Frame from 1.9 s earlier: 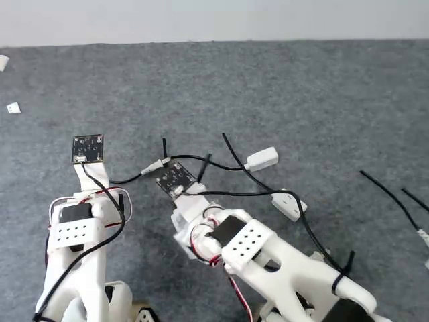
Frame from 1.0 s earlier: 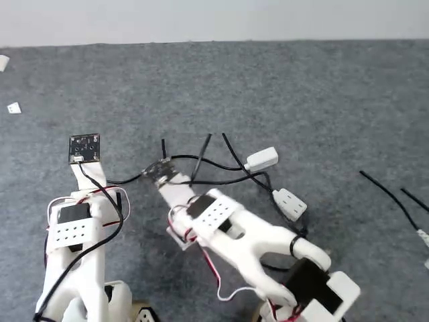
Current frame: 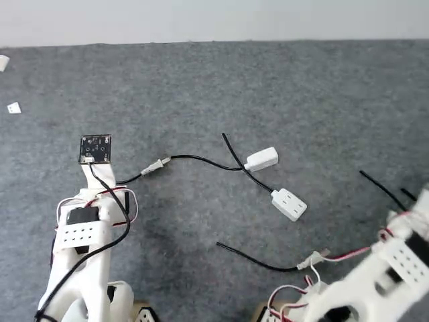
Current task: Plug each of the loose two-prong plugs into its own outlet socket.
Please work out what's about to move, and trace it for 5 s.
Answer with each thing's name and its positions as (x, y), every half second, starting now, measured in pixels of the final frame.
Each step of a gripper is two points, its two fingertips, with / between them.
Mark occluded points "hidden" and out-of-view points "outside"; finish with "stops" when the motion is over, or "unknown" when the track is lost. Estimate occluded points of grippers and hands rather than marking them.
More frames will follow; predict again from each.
left gripper: (112, 210)/(117, 210) (112, 210)/(119, 210) (114, 210)/(128, 210) (126, 209)/(140, 210) (145, 199)/(160, 201) (183, 168)/(198, 171) (227, 152)/(241, 157) (239, 148)/(253, 153) (242, 148)/(257, 151) (245, 147)/(261, 149) (249, 154)/(268, 153)
right gripper: (406, 240)/(414, 247) (418, 260)/(425, 267) outside outside outside (350, 241)/(365, 246) (349, 240)/(364, 244) stops

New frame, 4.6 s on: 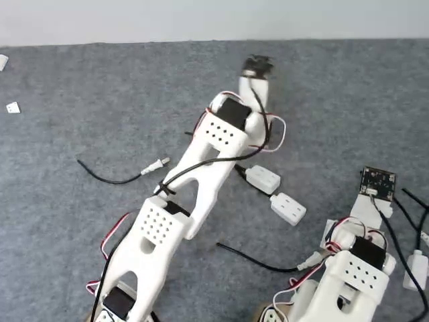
white socket with black cord: (247, 169) (247, 169) (247, 170) (247, 170) (249, 168) (250, 156) (249, 154) (248, 153) (250, 149) (258, 144) (260, 142)
white socket with black cord: (273, 195) (273, 195) (273, 195) (273, 195) (274, 196) (276, 195) (276, 195) (280, 197) stops
left gripper: (246, 147)/(261, 149) (250, 156)/(269, 154) (254, 165)/(277, 160) (259, 174)/(284, 165) (263, 182)/(290, 174) (259, 170)/(276, 166) (260, 167)/(288, 160) (259, 166)/(285, 157) (259, 163)/(282, 156) (260, 159)/(280, 155) (256, 158)/(273, 157)
right gripper: (347, 240)/(363, 243) (346, 239)/(362, 242) (345, 239)/(361, 241) (345, 238)/(360, 241) (345, 238)/(360, 241) (339, 239)/(354, 240) (338, 239)/(353, 240) stops

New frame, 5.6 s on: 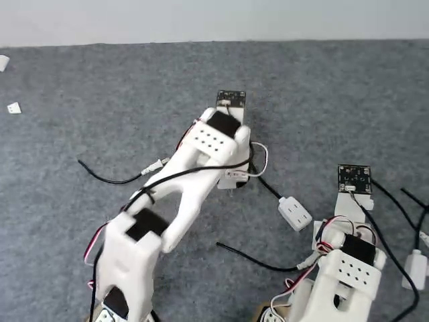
white socket with black cord: (233, 158) (178, 162) (181, 177) (184, 192) (185, 195) stops
left gripper: (226, 171)/(243, 172) (176, 179)/(194, 177) (176, 195)/(201, 197) (176, 211)/(207, 217) (147, 207)/(180, 205) (111, 199)/(143, 184) (91, 206)/(104, 184) (71, 214)/(64, 184) (67, 215)/(55, 182) stops
right gripper: (335, 237)/(351, 238) (335, 237)/(351, 238) (335, 238)/(350, 239) (335, 239)/(350, 239) (298, 230)/(312, 226) (253, 219)/(265, 210) (205, 199)/(215, 187) (158, 180)/(164, 165) (143, 171)/(152, 158) (148, 172)/(151, 158) (150, 172)/(151, 160)

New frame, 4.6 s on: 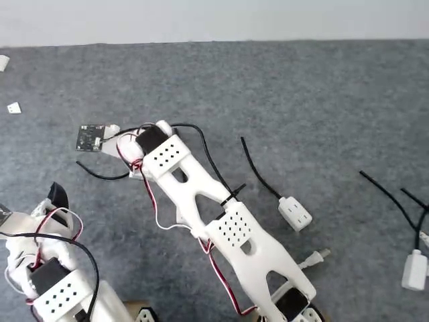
white plug with black cord: (127, 170) (127, 169) (131, 161) (147, 129) (162, 106) (193, 123) (243, 147) (247, 164) (251, 181) (252, 191) (251, 191)
left gripper: (67, 215)/(55, 182) (69, 215)/(57, 182) (70, 215)/(59, 182) (70, 215)/(59, 182) (71, 215)/(61, 182) (75, 215)/(66, 182) stops
right gripper: (149, 172)/(151, 158) (150, 171)/(151, 161) (154, 166)/(154, 158) (167, 146)/(171, 139) (181, 133)/(186, 126) (212, 151)/(218, 145) (259, 176)/(267, 170) (262, 190)/(269, 184) (265, 204)/(271, 198) (265, 214)/(271, 208) (260, 217)/(267, 211)

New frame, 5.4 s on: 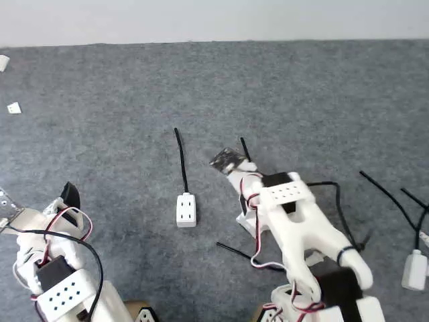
left gripper: (77, 215)/(69, 182) (77, 215)/(69, 182) (77, 215)/(69, 182) (77, 215)/(69, 182) (77, 215)/(69, 182) (77, 215)/(69, 182) (77, 215)/(69, 182) (77, 215)/(69, 182) (77, 215)/(69, 182) (77, 215)/(69, 182) (91, 216)/(101, 188)
right gripper: (255, 221)/(263, 214) (252, 218)/(259, 211) (254, 215)/(263, 208) (256, 220)/(266, 212) (258, 221)/(267, 215) (263, 218)/(270, 213) (262, 214)/(269, 209) (261, 214)/(268, 208) (260, 213)/(267, 208) (261, 212)/(268, 206) (255, 213)/(261, 207)

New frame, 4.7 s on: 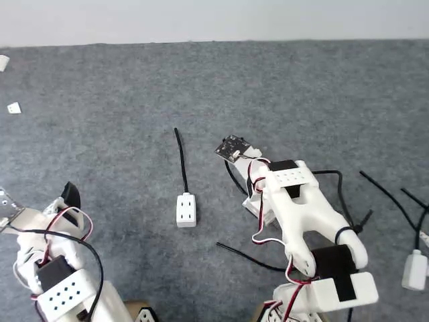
white plug with black cord: (245, 189) (231, 184) (200, 194) hidden hidden hidden (194, 198) (190, 181) (186, 179) hidden hidden
left gripper: (77, 215)/(69, 182) (100, 216)/(122, 192) (120, 226)/(151, 221) (141, 235)/(171, 247) (153, 241)/(180, 260) (158, 242)/(185, 261) (123, 221)/(153, 218) (105, 211)/(134, 195) stops
right gripper: (262, 211)/(268, 205) (250, 214)/(257, 208) (226, 223)/(231, 216) (217, 227)/(221, 219) (216, 226)/(221, 218) (215, 222)/(220, 215) (206, 218)/(212, 212) (196, 203)/(204, 199) (189, 204)/(198, 200) (186, 207)/(194, 202) (183, 209)/(191, 205)

